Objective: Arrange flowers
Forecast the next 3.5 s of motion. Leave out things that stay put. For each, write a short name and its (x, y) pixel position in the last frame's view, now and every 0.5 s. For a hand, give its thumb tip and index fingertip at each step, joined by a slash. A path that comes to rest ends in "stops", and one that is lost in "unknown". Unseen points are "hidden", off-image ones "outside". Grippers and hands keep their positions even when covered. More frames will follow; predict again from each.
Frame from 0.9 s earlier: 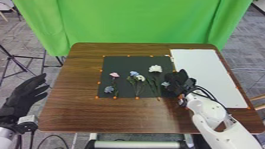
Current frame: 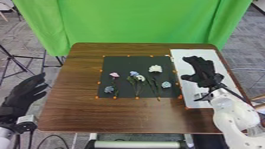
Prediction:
left hand: (31, 82)/(44, 73) (19, 70)/(33, 60) (30, 71)/(43, 60) (32, 74)/(44, 61) (35, 76)/(47, 65) (37, 77)/(49, 66) (38, 73)/(51, 62) (46, 65)/(58, 55)
right hand: (181, 77)/(183, 58) (202, 62)/(197, 47) (214, 57)/(198, 46) (212, 62)/(197, 50) (209, 65)/(195, 53) (207, 65)/(194, 52) (212, 64)/(198, 52) (207, 60)/(194, 49)

